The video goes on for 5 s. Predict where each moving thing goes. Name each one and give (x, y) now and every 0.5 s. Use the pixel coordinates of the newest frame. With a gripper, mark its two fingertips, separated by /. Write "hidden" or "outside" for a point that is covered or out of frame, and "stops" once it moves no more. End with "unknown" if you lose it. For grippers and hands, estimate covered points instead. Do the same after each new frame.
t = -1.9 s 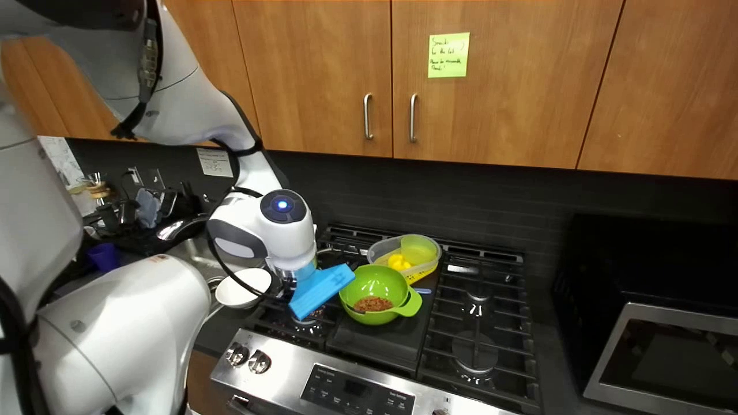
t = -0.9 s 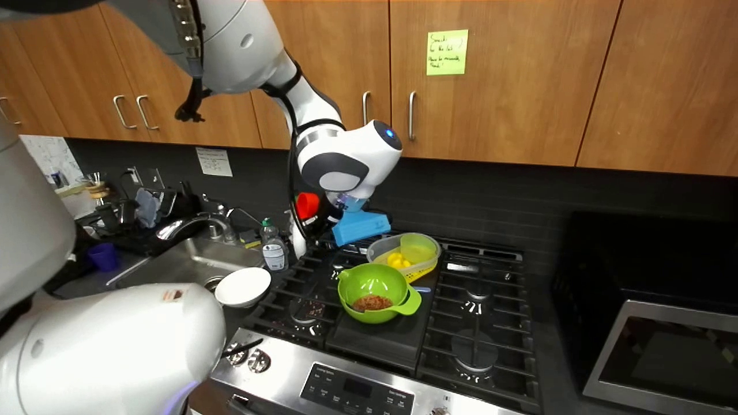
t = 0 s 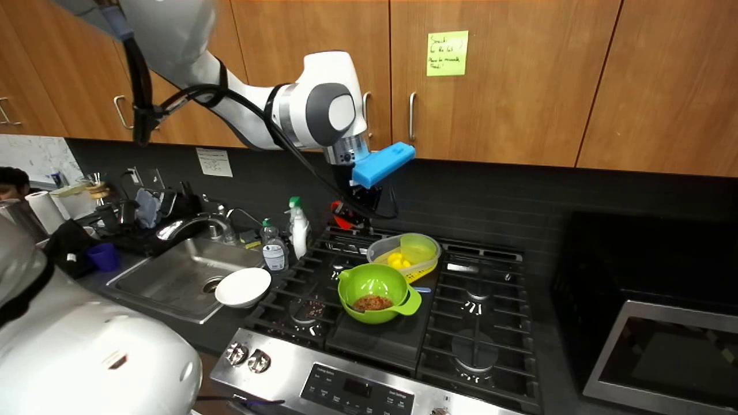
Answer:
red measuring cup with metal handle: (345, 216) (345, 206) (330, 208) (322, 211) (324, 211) (328, 202) (333, 192) (344, 182) (353, 195) (360, 215) (366, 232)
gripper: (367, 233)/(366, 234) (375, 214)/(374, 215) (359, 210)/(359, 212) (352, 200)/(352, 201) (353, 201)/(353, 203) (354, 177)/(355, 178) (353, 172)/(353, 173) (361, 157)/(362, 158) (362, 179)/(362, 180) (369, 200)/(368, 201) (380, 220)/(380, 221)

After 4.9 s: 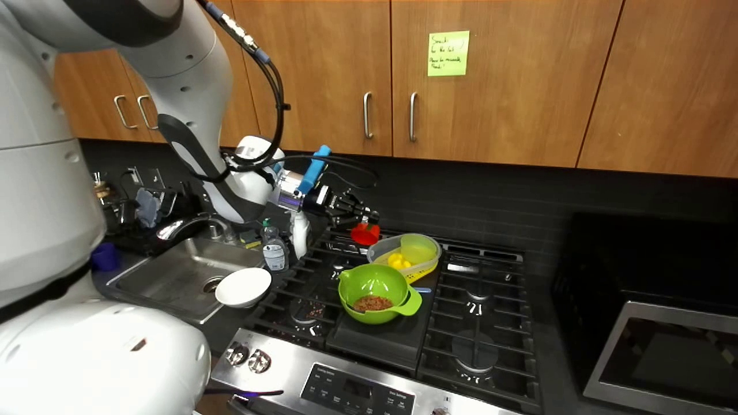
red measuring cup with metal handle: (366, 232) (370, 231) (372, 232) (376, 237) (381, 249) (385, 261) (388, 269) (383, 264) (377, 271) (374, 277) (374, 278)
gripper: (378, 219)/(378, 220) (385, 219)/(385, 220) (386, 220)/(386, 221) (390, 226)/(390, 227) (393, 239)/(393, 241) (402, 258)/(402, 259) (403, 261)/(403, 262) (398, 255)/(398, 256) (390, 264)/(390, 265) (387, 271)/(386, 272) (387, 271)/(386, 272)

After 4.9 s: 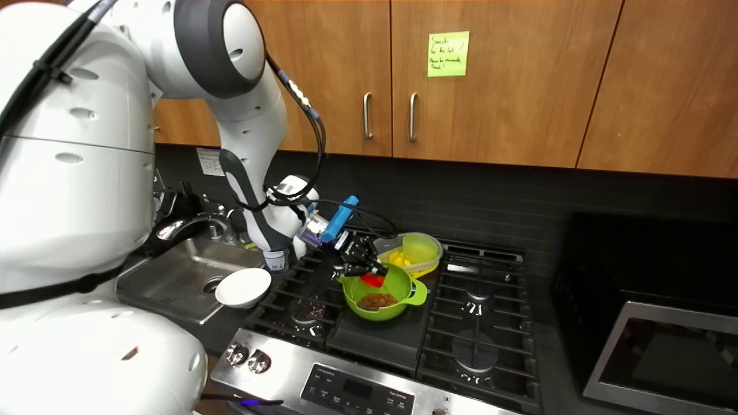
red measuring cup with metal handle: (374, 277) (376, 283) (376, 284) (378, 293) (378, 299) (377, 299) (373, 298) (365, 297) (361, 295) (353, 290) (350, 290)
gripper: (387, 271)/(386, 272) (390, 276)/(390, 278) (389, 278)/(389, 279) (391, 286)/(390, 287) (392, 293)/(392, 294) (393, 296)/(393, 297) (394, 299)/(393, 300) (389, 305)/(388, 306) (390, 308)/(389, 309) (380, 316)/(380, 317) (377, 317)/(377, 317)

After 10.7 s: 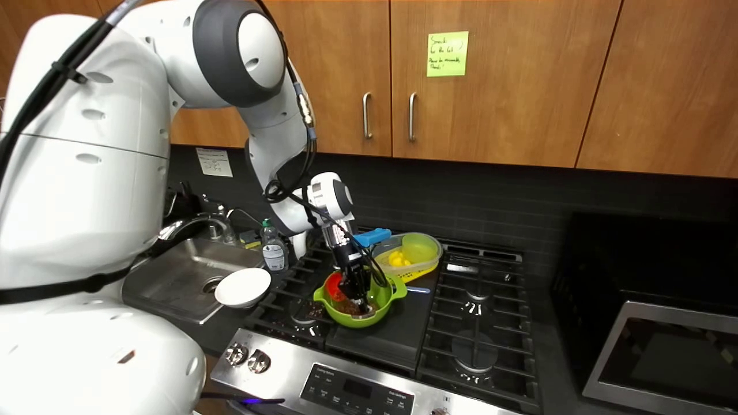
red measuring cup with metal handle: (340, 288) (343, 284) (346, 280) (346, 281) (345, 279) (344, 274) (338, 275) (328, 284) (317, 293) (306, 303) (294, 313)
gripper: (367, 310)/(366, 311) (364, 311)/(364, 312) (371, 300)/(370, 301) (373, 300)/(372, 301) (372, 301)/(371, 302) (372, 291)/(372, 292) (369, 291)/(368, 291) (358, 294)/(357, 295) (349, 318)/(348, 319) (338, 338)/(337, 338) (330, 341)/(329, 340)

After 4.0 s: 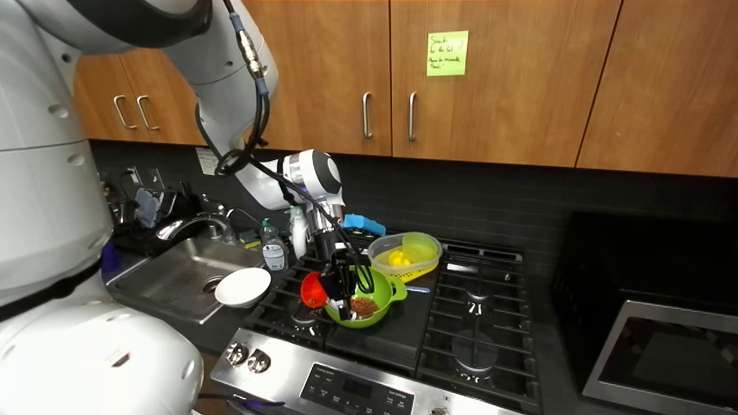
red measuring cup with metal handle: (317, 293) (306, 303) (294, 313) (289, 319) (299, 319) (312, 316) (318, 312) (312, 302) (305, 287) (302, 272) (299, 268)
gripper: (349, 318)/(348, 319) (338, 338)/(337, 338) (330, 341)/(329, 340) (325, 346)/(325, 346) (330, 350)/(330, 350) (335, 352)/(334, 352) (339, 349)/(339, 349) (331, 335)/(331, 336) (328, 318)/(328, 318) (329, 305)/(329, 306) (325, 306)/(325, 306)

